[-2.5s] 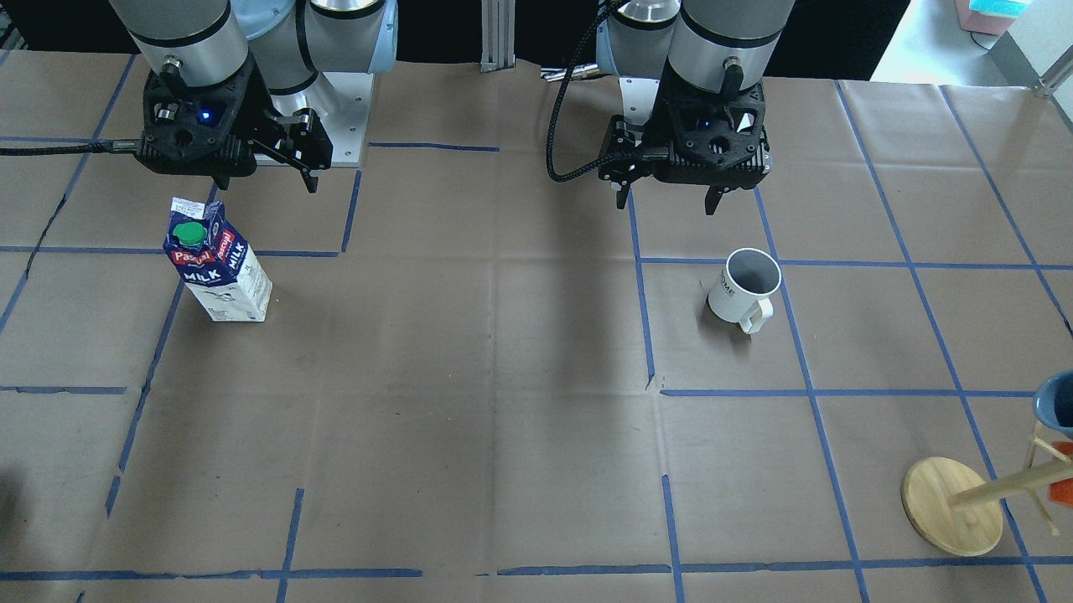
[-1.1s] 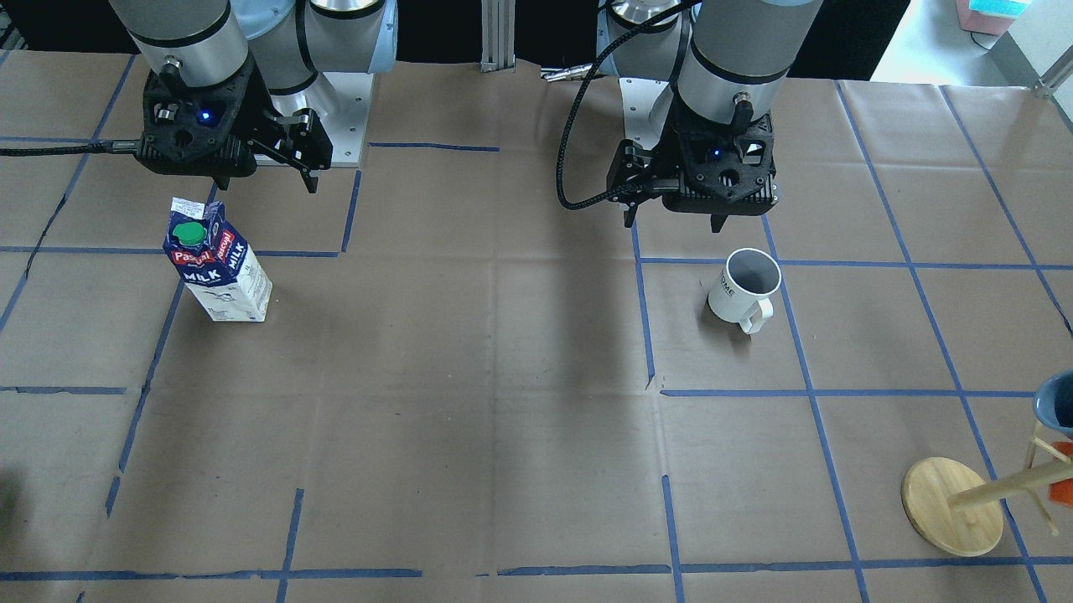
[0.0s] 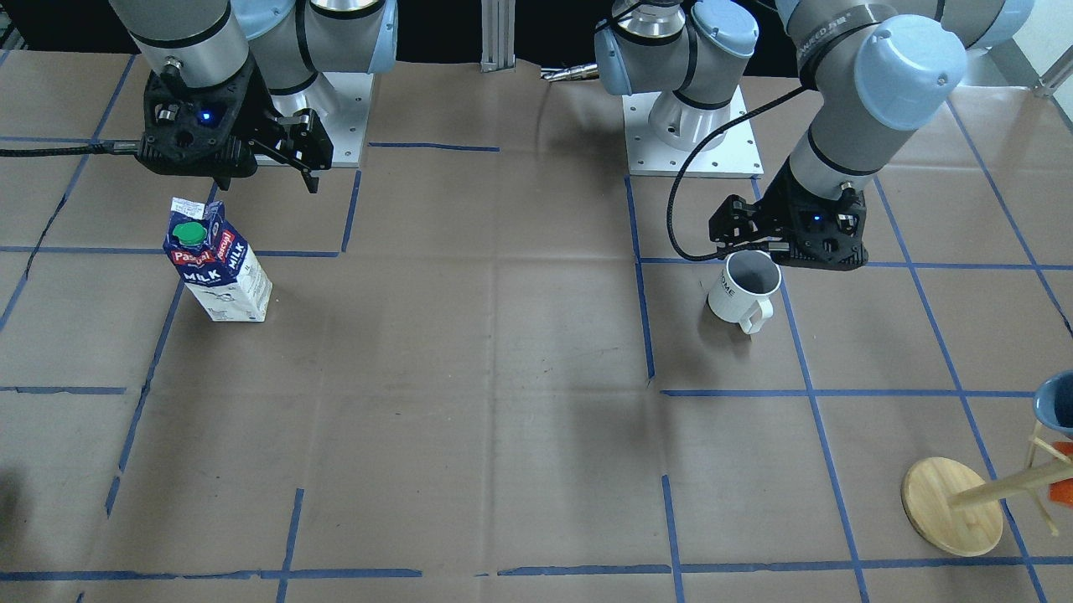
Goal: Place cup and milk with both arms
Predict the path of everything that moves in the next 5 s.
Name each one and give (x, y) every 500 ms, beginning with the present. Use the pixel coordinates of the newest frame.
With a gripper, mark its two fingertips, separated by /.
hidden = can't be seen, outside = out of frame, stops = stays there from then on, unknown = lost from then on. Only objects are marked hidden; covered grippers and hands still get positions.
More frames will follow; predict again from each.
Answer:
white mug: (744, 290) (744, 290) (744, 290) (744, 290) (743, 290) (743, 290) (725, 303) (701, 320) (676, 338) (600, 402) (526, 464)
robot's left gripper: (791, 260)/(725, 253) (836, 273)/(773, 264) (816, 265)/(759, 256) (807, 256)/(755, 249) (806, 262)/(755, 256) (800, 274)/(756, 269) (775, 276)/(773, 276) (764, 287)/(762, 287) (724, 316)/(722, 315) (641, 386)/(638, 385) (552, 461)/(550, 461)

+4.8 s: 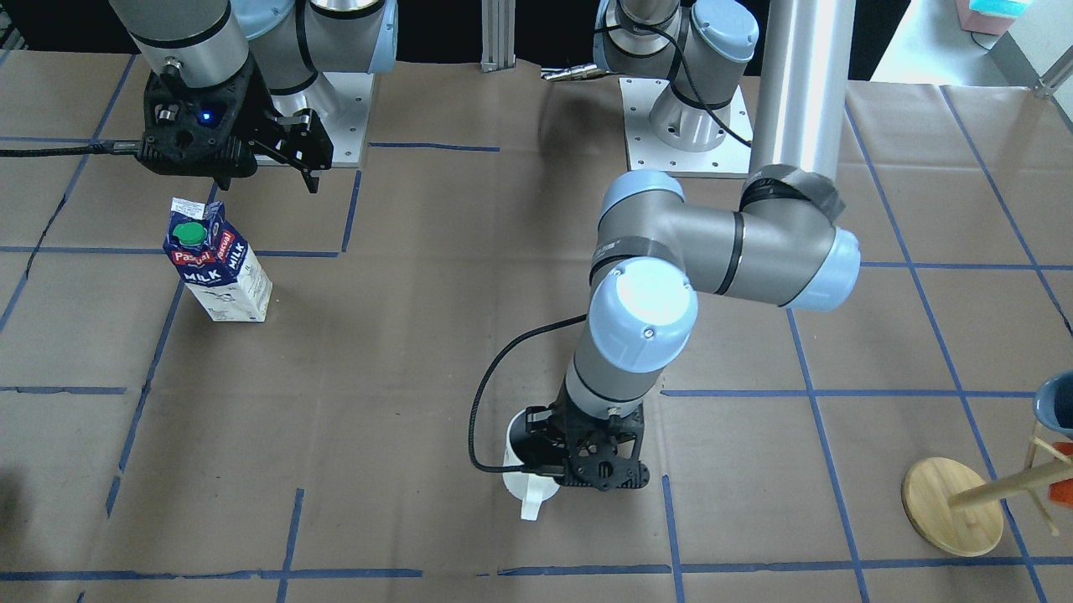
white mug: (531, 461) (513, 471) stops
robot's left gripper: (573, 444)/(570, 444) (541, 470)/(538, 470) (544, 464)/(540, 464) (561, 462)/(525, 461) (585, 439)/(516, 436) (607, 391)/(536, 387) (632, 343)/(560, 338) (680, 259)/(607, 257) (719, 193)/(649, 192) (723, 185)/(653, 184) (732, 185)/(662, 185)
robot's right gripper: (317, 186)/(237, 182) (317, 185)/(237, 181) (317, 186)/(237, 181) (317, 186)/(237, 182) (317, 186)/(236, 182) (296, 183)/(214, 181) (207, 168)/(124, 167) (217, 189)/(138, 187) (232, 220)/(158, 220) (231, 239)/(160, 240) (230, 239)/(162, 240)

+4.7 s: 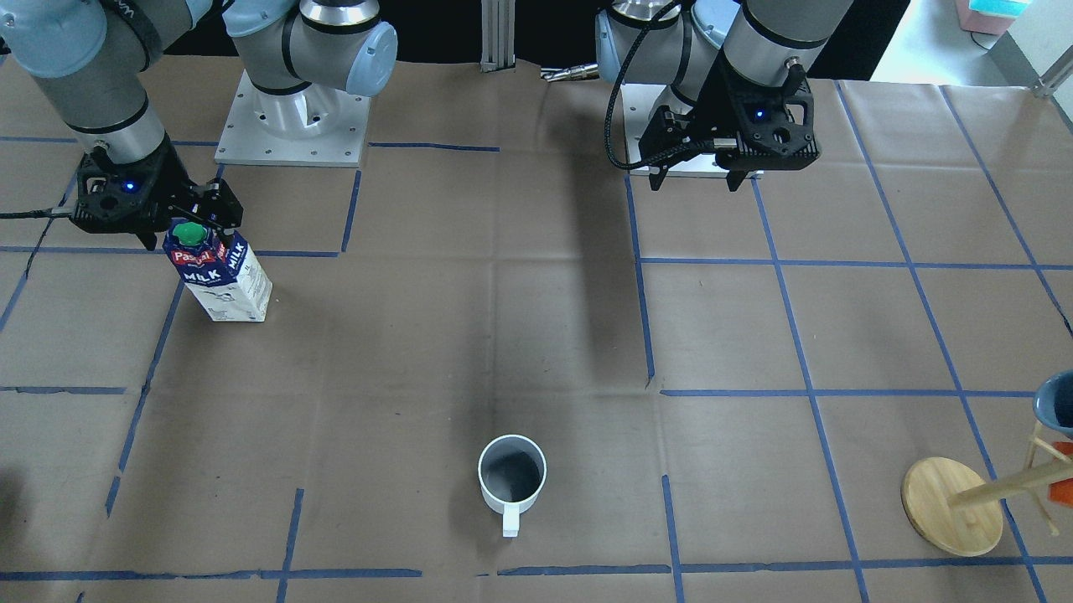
blue and white milk carton: (218, 263) (218, 263) (216, 263) (209, 265) (206, 276) (286, 345) (366, 414) (439, 477) stops
robot's right gripper: (230, 240)/(159, 241) (230, 239)/(167, 239) (226, 240)/(182, 240) (209, 235)/(171, 235) (199, 245)/(158, 244) (267, 336)/(223, 336) (402, 434)/(358, 433) (454, 472)/(412, 473) (459, 449)/(379, 450) (386, 340)/(296, 344) (298, 181)/(212, 177)

